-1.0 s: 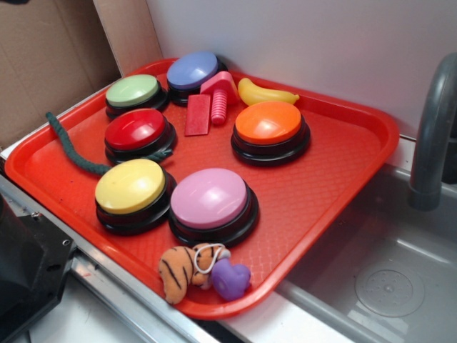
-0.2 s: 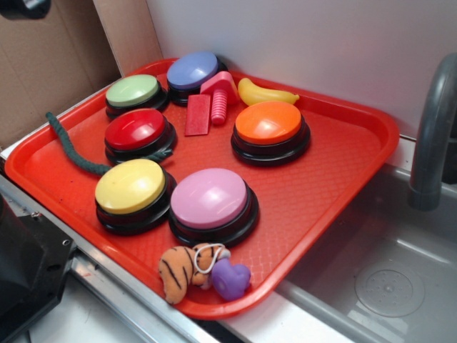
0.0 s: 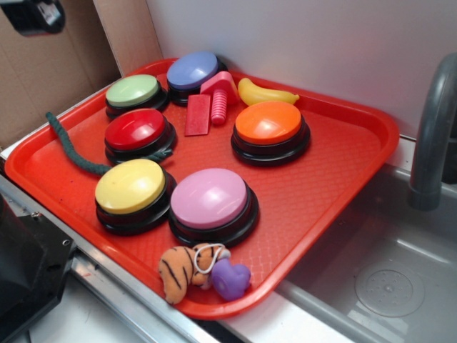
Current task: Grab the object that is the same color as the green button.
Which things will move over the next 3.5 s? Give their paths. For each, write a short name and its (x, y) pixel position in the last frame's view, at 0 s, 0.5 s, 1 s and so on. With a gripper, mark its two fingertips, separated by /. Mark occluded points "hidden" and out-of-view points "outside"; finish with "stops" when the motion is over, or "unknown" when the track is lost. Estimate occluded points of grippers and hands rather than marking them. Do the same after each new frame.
robot's right gripper: outside/(47, 28) (4, 74)/(64, 55) (11, 119)/(62, 97) (32, 150)/(79, 127) (53, 163)/(95, 139) (61, 156)/(85, 142) (69, 153)/(82, 146) (66, 112)/(78, 106)

